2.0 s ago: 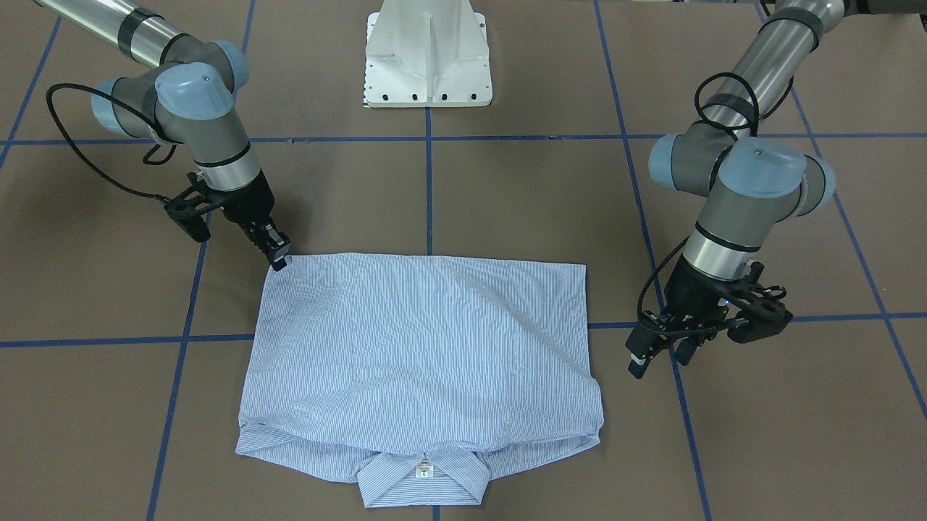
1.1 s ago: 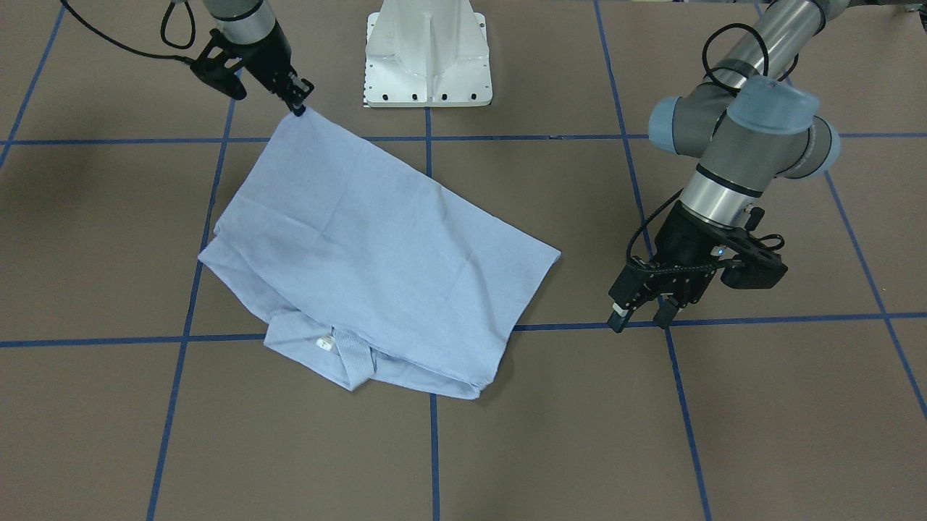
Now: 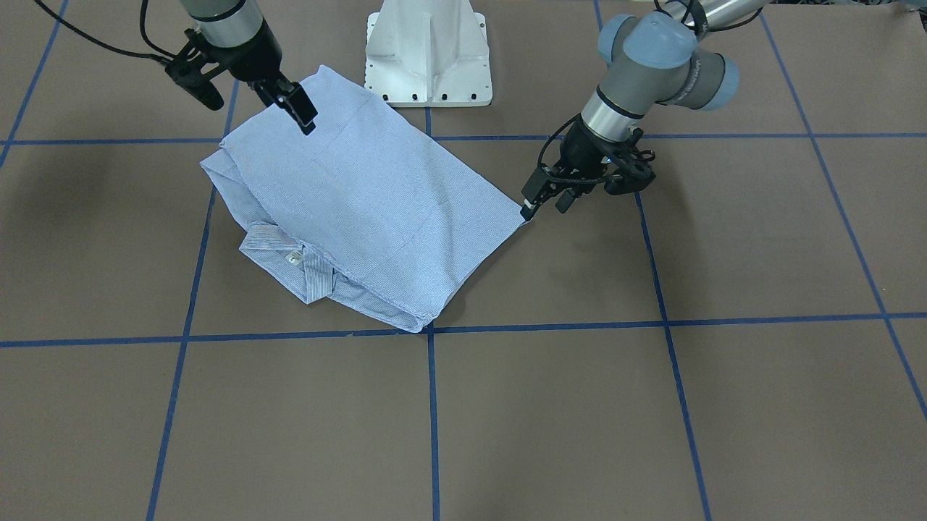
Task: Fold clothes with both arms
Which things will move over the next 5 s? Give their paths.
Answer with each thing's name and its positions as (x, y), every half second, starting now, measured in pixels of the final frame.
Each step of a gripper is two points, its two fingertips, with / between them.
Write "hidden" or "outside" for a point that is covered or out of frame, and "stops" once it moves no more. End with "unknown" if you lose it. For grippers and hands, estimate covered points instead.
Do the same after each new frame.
light blue striped shirt: (356, 200) (358, 200) (360, 200) (361, 200) (361, 201) (386, 231) (417, 269) (430, 292) stops
robot's left gripper: (558, 212)/(524, 219) (538, 205)/(511, 212) (529, 208)/(505, 214) (526, 216)/(507, 222) (519, 222)/(518, 222) (536, 264)/(535, 264) (553, 387)/(553, 387) (554, 410)/(537, 416) (583, 353)/(552, 360) (590, 345)/(559, 352) (588, 344)/(558, 352)
robot's right gripper: (309, 132)/(273, 107) (280, 195)/(240, 170) (277, 214)/(237, 189) (276, 217)/(236, 192) (276, 218)/(236, 193) (276, 219)/(236, 193) (285, 215)/(245, 192) (321, 201)/(281, 184) (377, 174)/(340, 159) (391, 166)/(360, 150) (390, 169)/(360, 153)

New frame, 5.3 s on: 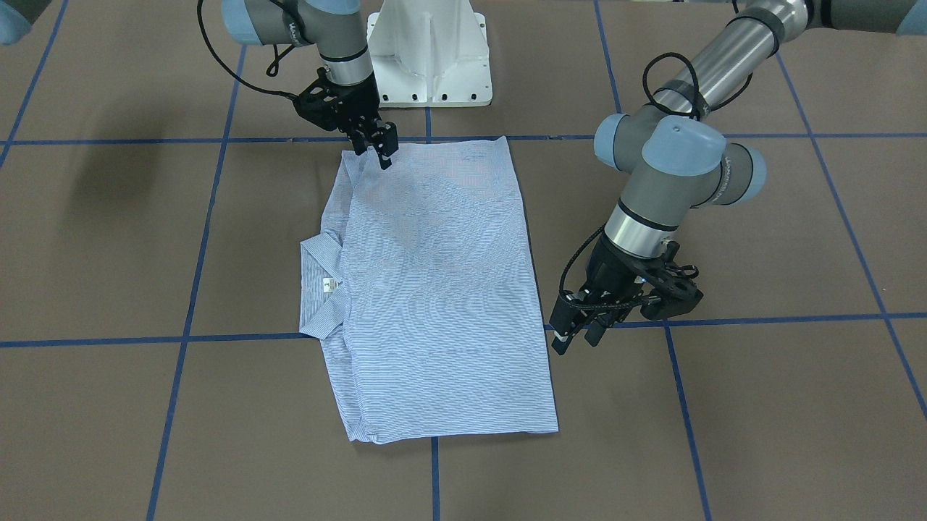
robot's left gripper: (588, 345)/(558, 352) (588, 345)/(558, 352) (586, 344)/(555, 352) (586, 344)/(554, 352) (586, 344)/(555, 352) (585, 344)/(554, 352) (586, 344)/(555, 352) (586, 343)/(555, 352) (587, 343)/(556, 351) (587, 327)/(558, 334) (554, 207)/(532, 211)
robot's right gripper: (387, 168)/(362, 154) (377, 164)/(372, 162) (361, 157)/(361, 157) (347, 161)/(346, 161) (347, 168)/(330, 157) (361, 161)/(330, 142) (362, 160)/(332, 141) (358, 163)/(332, 146) (346, 160)/(343, 158) (348, 152)/(348, 152) (351, 137)/(351, 137)

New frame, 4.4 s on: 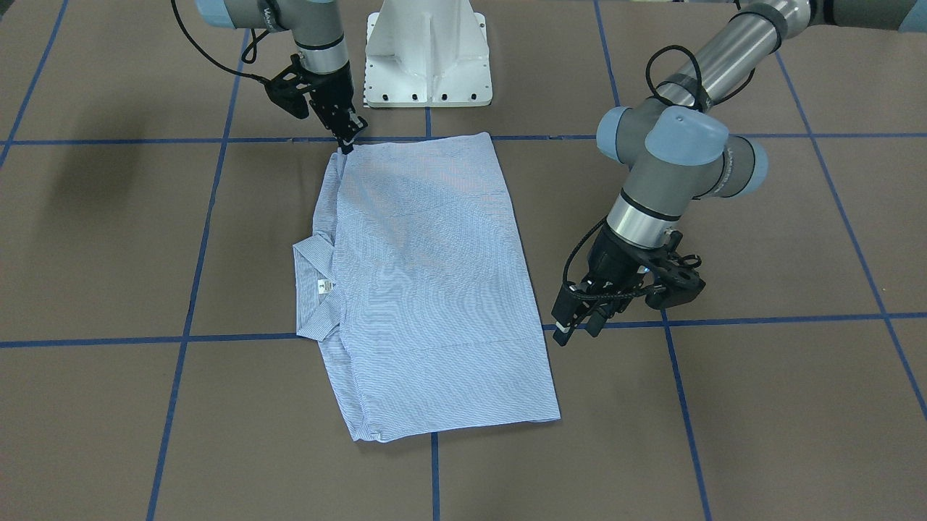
light blue striped shirt: (424, 289) (423, 281) (423, 278) (423, 278) (423, 278) (423, 278) (422, 273) (419, 256) (418, 252) (419, 285) (422, 305)
robot's left gripper: (588, 335)/(558, 342) (560, 222)/(537, 226) (517, 139)/(499, 144) (506, 131)/(488, 137) (497, 133)/(483, 137) (495, 135)/(489, 137) (488, 129)/(488, 129) (478, 83)/(478, 83) (491, 104)/(491, 104) (517, 180)/(517, 180) (530, 251)/(530, 251)
robot's right gripper: (348, 153)/(347, 153) (351, 138)/(350, 138) (352, 134)/(352, 133) (352, 134)/(352, 133) (351, 134)/(351, 134) (351, 134)/(351, 134) (350, 132)/(350, 132) (343, 103)/(343, 103) (326, 128)/(326, 128) (318, 204)/(318, 204) (324, 268)/(324, 268)

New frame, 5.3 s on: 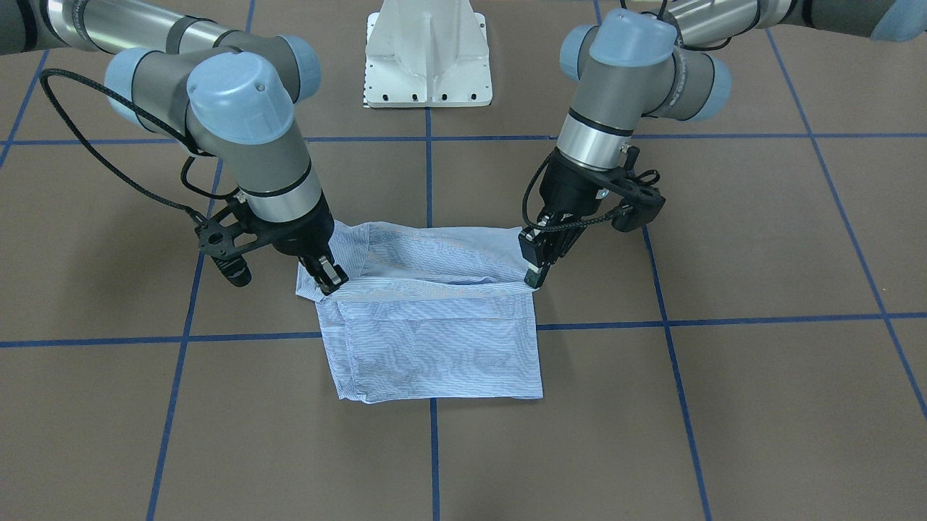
robot's left gripper: (532, 285)/(532, 285) (540, 345)/(538, 346) (574, 387)/(550, 400) (619, 372)/(590, 378) (753, 329)/(718, 323) outside/(886, 257) outside outside outside outside outside
robot's right gripper: (331, 290)/(331, 290) (341, 335)/(340, 334) (354, 402)/(321, 369) (275, 423)/(229, 385) (63, 398)/(9, 373) outside outside outside outside stops

